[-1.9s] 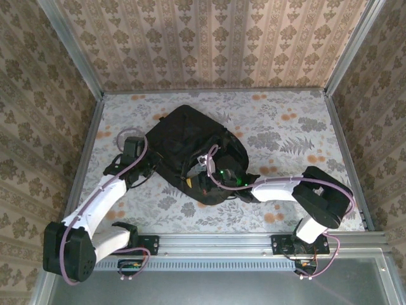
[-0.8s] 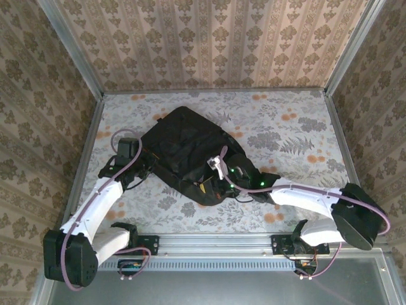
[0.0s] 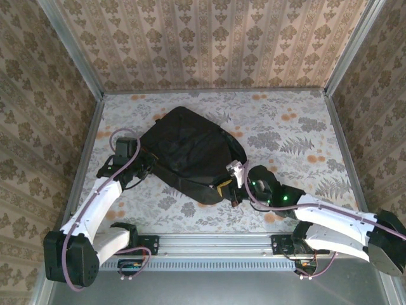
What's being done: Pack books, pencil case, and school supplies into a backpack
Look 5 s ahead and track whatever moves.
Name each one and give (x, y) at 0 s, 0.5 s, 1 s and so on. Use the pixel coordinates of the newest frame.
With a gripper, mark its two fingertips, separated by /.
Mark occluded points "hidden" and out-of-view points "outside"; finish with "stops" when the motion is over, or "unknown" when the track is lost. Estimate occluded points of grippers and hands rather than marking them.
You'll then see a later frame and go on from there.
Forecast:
right gripper: (218, 187)/(221, 194) (218, 188)/(221, 196) (212, 193)/(214, 201) (210, 189)/(213, 197) (209, 191)/(212, 200) (206, 194)/(210, 203) (201, 194)/(205, 203) (201, 190)/(205, 198) (203, 187)/(206, 195) (206, 187)/(209, 193) (205, 188)/(208, 198)

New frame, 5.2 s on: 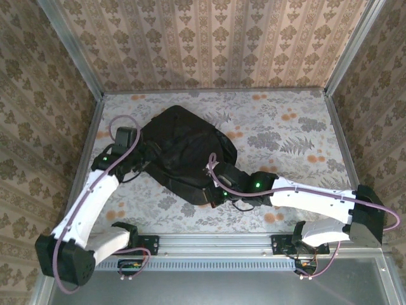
left gripper: (160, 150)/(156, 157) (171, 172)/(168, 178) (178, 181)/(177, 187) (182, 182)/(180, 187) (184, 181)/(183, 187) (187, 180)/(185, 186) (185, 178)/(184, 184) (182, 178)/(182, 183) (182, 178)/(181, 183) (177, 179)/(176, 184) (176, 179)/(173, 184)
right gripper: (203, 189)/(207, 201) (199, 193)/(203, 204) (198, 195)/(202, 205) (199, 195)/(203, 205) (200, 196)/(204, 205) (200, 196)/(204, 206) (201, 194)/(205, 204) (204, 193)/(208, 202) (194, 190)/(199, 196) (186, 189)/(190, 195) (187, 192)/(192, 198)

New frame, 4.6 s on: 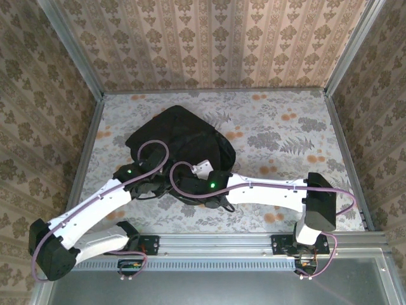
black backpack: (181, 154) (180, 155) (179, 156) (178, 157) (174, 159) (173, 160) (173, 161) (172, 160) (172, 160) (171, 159) (166, 158)
left gripper: (176, 179)/(174, 184) (176, 179)/(173, 184) (175, 180)/(172, 184) (174, 180)/(170, 184) (170, 193)/(171, 197) (167, 196)/(170, 200) (165, 196)/(168, 200) (164, 195)/(167, 200) (162, 196)/(165, 199) (161, 196)/(163, 199) (153, 194)/(154, 197)
right gripper: (185, 189)/(188, 195) (188, 192)/(193, 198) (192, 195)/(197, 201) (195, 198)/(201, 205) (183, 201)/(189, 209) (181, 205)/(187, 213) (182, 206)/(189, 214) (187, 201)/(193, 210) (194, 197)/(199, 205) (201, 192)/(205, 199) (181, 191)/(186, 198)

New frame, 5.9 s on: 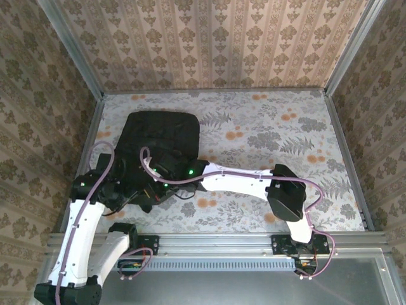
left gripper: (137, 191)/(139, 194) (140, 191)/(141, 193) (143, 191)/(145, 193) (145, 191)/(147, 193) (145, 189)/(147, 192) (145, 189)/(147, 191) (146, 189)/(149, 191) (148, 188)/(150, 191) (149, 187)/(150, 191) (152, 189)/(154, 192) (154, 188)/(156, 191)
right gripper: (144, 189)/(150, 198) (147, 191)/(153, 199) (149, 192)/(155, 200) (154, 192)/(160, 200) (161, 191)/(168, 200) (165, 190)/(172, 199) (168, 188)/(174, 197) (166, 184)/(172, 192) (157, 190)/(162, 198) (178, 160)/(179, 170) (177, 155)/(177, 163)

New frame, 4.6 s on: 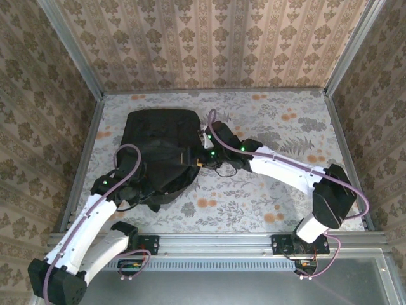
black backpack: (160, 154) (159, 153) (157, 152) (159, 151) (162, 151) (162, 150) (162, 150) (163, 150) (164, 149) (162, 147) (158, 146)
left gripper: (153, 189)/(154, 192) (155, 188)/(156, 190) (157, 187)/(158, 190) (156, 186)/(156, 189) (154, 184)/(154, 188) (155, 183)/(154, 188) (156, 182)/(153, 187) (154, 181)/(152, 186) (155, 179)/(153, 183) (157, 177)/(154, 181) (157, 175)/(154, 179)
right gripper: (182, 154)/(182, 164) (177, 156)/(176, 164) (175, 152)/(175, 159) (178, 146)/(177, 153) (181, 149)/(181, 157) (180, 155)/(181, 164) (176, 150)/(175, 159) (180, 149)/(178, 157) (180, 149)/(178, 157) (178, 148)/(175, 155) (178, 146)/(174, 153)

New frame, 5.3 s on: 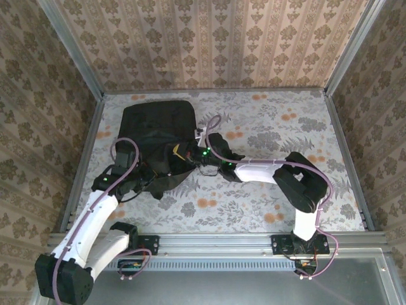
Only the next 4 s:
left gripper: (157, 174)/(154, 178) (168, 166)/(165, 170) (180, 158)/(177, 162) (191, 150)/(188, 154) (180, 145)/(176, 150) (176, 146)/(176, 149) (174, 142)/(174, 144) stops
right gripper: (178, 145)/(174, 152) (189, 145)/(186, 152) (201, 145)/(198, 152) (213, 145)/(211, 152) (192, 146)/(189, 154) (182, 141)/(180, 148) (178, 134)/(174, 142) (177, 125)/(172, 131) (173, 120)/(167, 125)

